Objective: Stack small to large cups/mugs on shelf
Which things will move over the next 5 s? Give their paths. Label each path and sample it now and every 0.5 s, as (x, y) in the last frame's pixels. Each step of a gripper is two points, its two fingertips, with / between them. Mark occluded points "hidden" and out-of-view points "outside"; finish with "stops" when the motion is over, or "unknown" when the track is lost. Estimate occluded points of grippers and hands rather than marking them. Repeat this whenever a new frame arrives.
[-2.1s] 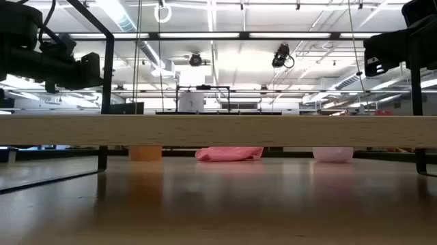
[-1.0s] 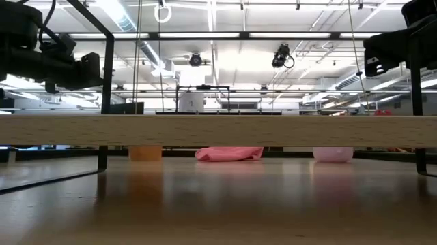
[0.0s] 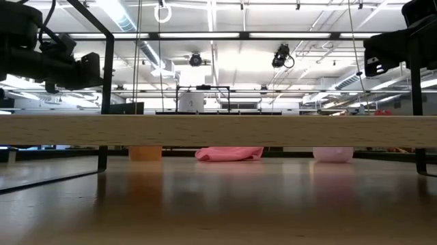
robot's left gripper: (105, 84)/(106, 84) (105, 84)/(107, 84) (105, 84)/(106, 84) (108, 85)/(109, 84) (115, 80)/(116, 78) outside outside outside outside outside outside
robot's right gripper: (383, 39)/(376, 43) (383, 39)/(376, 43) (383, 39)/(376, 43) (382, 40)/(376, 42) (382, 41)/(376, 42) (382, 40)/(376, 42) (382, 23)/(375, 27) outside outside outside outside/(362, 0)

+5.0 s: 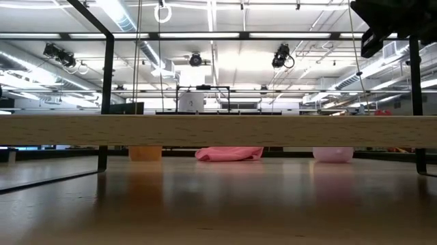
robot's left gripper: outside outside (86, 43)/(86, 43) (106, 52)/(106, 52) (121, 37)/(121, 37) (120, 23)/(120, 23) outside outside outside outside outside
robot's right gripper: outside/(362, 0) outside/(363, 5) (368, 5)/(362, 11) (367, 9)/(361, 15) (367, 10)/(361, 16) (367, 15)/(361, 21) (370, 17)/(364, 24) stops

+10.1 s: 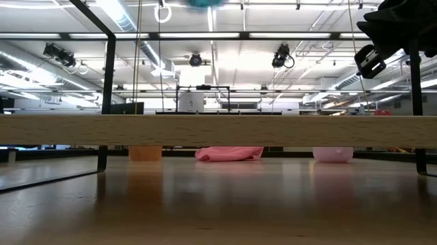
blue faceted tumbler: (204, 1) (139, 42) (129, 48) (142, 48) (147, 47) (155, 47) (149, 49) stops
robot's left gripper: outside (127, 8)/(127, 8) (126, 17)/(126, 16) (134, 13)/(134, 12) (135, 14)/(135, 12) outside (137, 4)/outside (134, 9)/outside outside outside (156, 21)/(159, 16)
robot's right gripper: (375, 14)/(368, 22) (375, 14)/(368, 22) (375, 15)/(368, 22) (375, 15)/(368, 22) (374, 19)/(368, 27) (374, 21)/(368, 28) stops

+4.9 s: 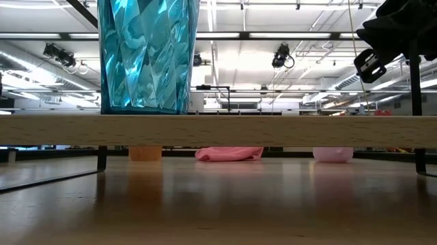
orange mug: (145, 141) (145, 141) (145, 141) (145, 141) (145, 141) (145, 141) (146, 141) (151, 131) (163, 107) (188, 79) (209, 76)
robot's left gripper: (150, 12)/(152, 5) (157, 53)/(161, 51) (147, 93)/(149, 92) (141, 117)/(145, 115) (151, 117)/(151, 116) (148, 129)/(148, 129) (148, 132)/(148, 132) (148, 132)/(148, 132) (158, 114)/(158, 114) (189, 71)/(189, 71) (204, 77)/(204, 76)
robot's right gripper: (374, 24)/(367, 31) (374, 24)/(367, 31) (374, 24)/(367, 31) (370, 27)/(364, 34) (370, 28)/(364, 35) (370, 30)/(364, 37) (370, 32)/(364, 39) (370, 32)/(364, 39) (370, 32)/(364, 38) (370, 32)/(364, 38) (356, 26)/(352, 32)

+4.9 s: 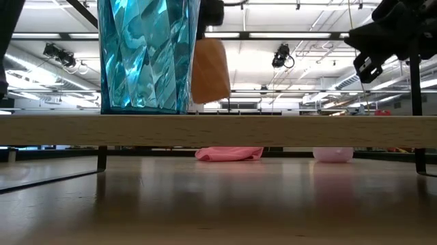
orange mug: (206, 71) (221, 99) (239, 109) (256, 120) (256, 133) (254, 136) stops
robot's left gripper: (203, 69)/(203, 69) (218, 95)/(218, 95) (242, 109)/(242, 109) (246, 112)/(246, 112) (242, 123)/(242, 122) (240, 127)/(241, 127) (239, 127)/(243, 126) (248, 80)/(252, 76) (202, 39)/(203, 38) (163, 7)/(164, 6) (130, 29)/(133, 27)
robot's right gripper: (357, 32)/(352, 39) (353, 32)/(349, 38) (353, 43)/(350, 49) (354, 45)/(350, 51) (354, 46)/(351, 52) (355, 52)/(352, 57) (355, 52)/(352, 57) (350, 22)/(346, 29) outside outside outside

